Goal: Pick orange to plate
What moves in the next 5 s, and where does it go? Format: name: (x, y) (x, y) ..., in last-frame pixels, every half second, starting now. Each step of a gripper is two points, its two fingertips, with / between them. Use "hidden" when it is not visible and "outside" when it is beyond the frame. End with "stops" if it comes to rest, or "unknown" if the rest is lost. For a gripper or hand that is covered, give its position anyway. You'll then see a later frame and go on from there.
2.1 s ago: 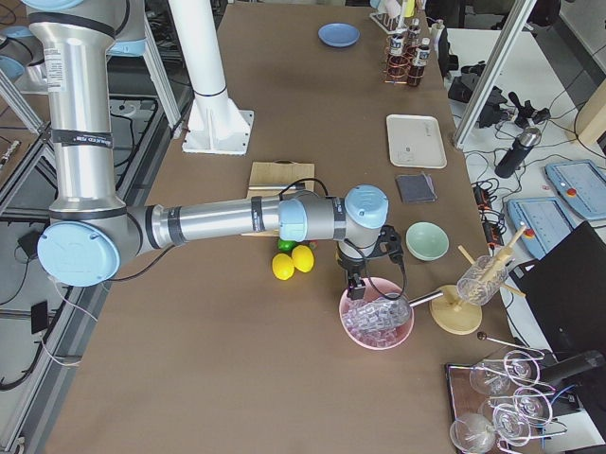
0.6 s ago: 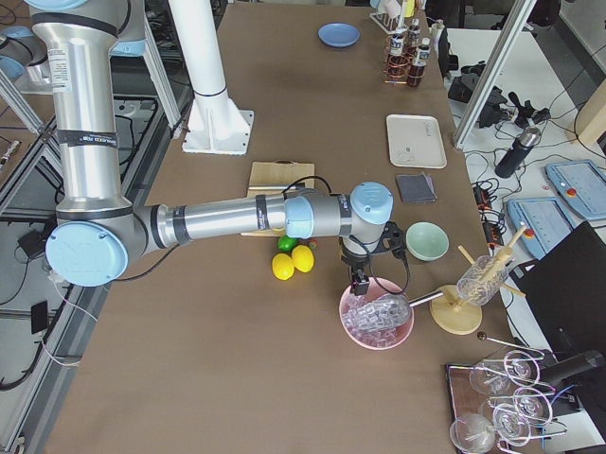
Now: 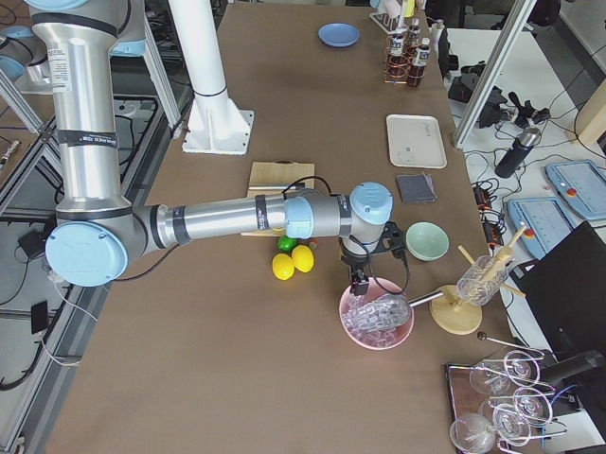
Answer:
robot's left gripper: outside outside outside outside (337, 3)/(336, 9) (337, 13)/(334, 20) (335, 18)/(332, 25) (333, 21)/(330, 28) (332, 24)/(330, 28) (333, 26)/(332, 26) (344, 28)/(344, 28)
robot's right gripper: (344, 261)/(354, 291) (344, 260)/(354, 290) (344, 260)/(354, 289) (344, 259)/(354, 288) (342, 255)/(351, 284) (339, 248)/(348, 277) (337, 248)/(347, 277) (337, 248)/(347, 277) (339, 246)/(348, 274) (344, 243)/(352, 271) (353, 201)/(359, 226)

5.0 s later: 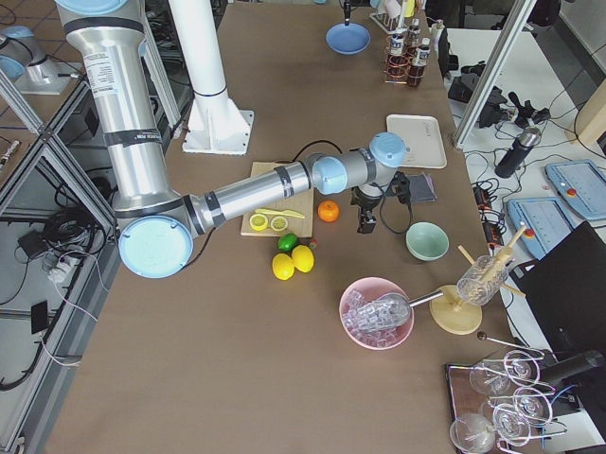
blue plate: (347, 39) (347, 63) (347, 88) (341, 106) (331, 119) (323, 130) stops
orange: (329, 211) (329, 211) (329, 211) (329, 211) (329, 211) (329, 211) (329, 211) (334, 197) (341, 183) (336, 149) (330, 129)
robot's left gripper: (343, 27)/(343, 27) (343, 47)/(343, 47) (340, 76)/(340, 76) (331, 97)/(332, 97) (320, 111)/(320, 111) (315, 116)/(315, 117) (313, 118)/(314, 118) (314, 112)/(317, 118) (323, 101)/(327, 105) (330, 73)/(333, 77) (330, 70)/(332, 75)
robot's right gripper: (353, 204)/(360, 230) (345, 181)/(351, 202) (341, 188)/(347, 208) (335, 194)/(341, 215) (329, 198)/(334, 217) (326, 200)/(331, 219) (327, 202)/(333, 222) (328, 203)/(332, 218) (341, 174)/(345, 190) (341, 131)/(342, 145) (330, 123)/(330, 135)

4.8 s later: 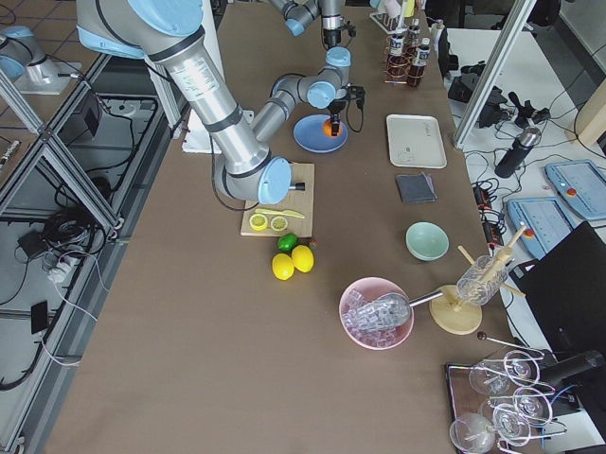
orange: (332, 128) (326, 131) (321, 133) stops
robot's left gripper: (330, 70)/(332, 75) (330, 70)/(332, 75) (330, 70)/(332, 75) (330, 69)/(332, 74) (338, 53)/(340, 60) (345, 19)/(345, 26) outside outside stops
robot's right gripper: (333, 123)/(334, 135) (325, 124)/(325, 137) (322, 129)/(323, 141) (325, 119)/(325, 135) (340, 127)/(341, 146) (352, 183)/(359, 206) (345, 228)/(354, 255) (339, 248)/(346, 277) (331, 260)/(338, 291) stops

